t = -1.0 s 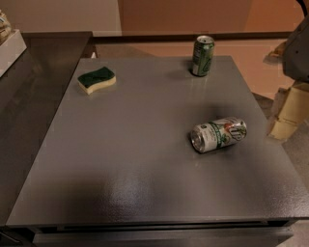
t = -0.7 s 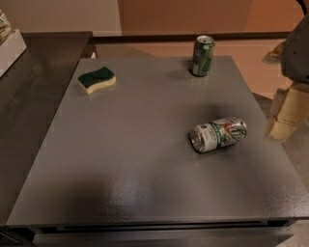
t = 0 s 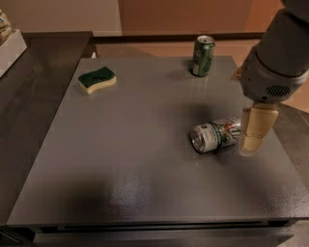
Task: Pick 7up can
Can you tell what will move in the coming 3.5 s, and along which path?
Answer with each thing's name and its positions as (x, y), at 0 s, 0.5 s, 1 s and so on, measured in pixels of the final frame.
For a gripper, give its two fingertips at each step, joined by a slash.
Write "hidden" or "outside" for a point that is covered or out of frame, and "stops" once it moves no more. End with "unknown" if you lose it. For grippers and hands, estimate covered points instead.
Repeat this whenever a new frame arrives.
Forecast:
silver and green 7up can: (219, 135) (219, 135) (219, 135) (219, 134) (220, 131) (224, 116) (226, 94) (226, 78)
robot gripper: (246, 154)/(237, 115) (241, 162)/(229, 121) (237, 163)/(226, 125) (232, 156)/(223, 125) (228, 143)/(221, 121) (232, 128)/(226, 106) (234, 107)/(228, 85) (235, 93)/(228, 70)

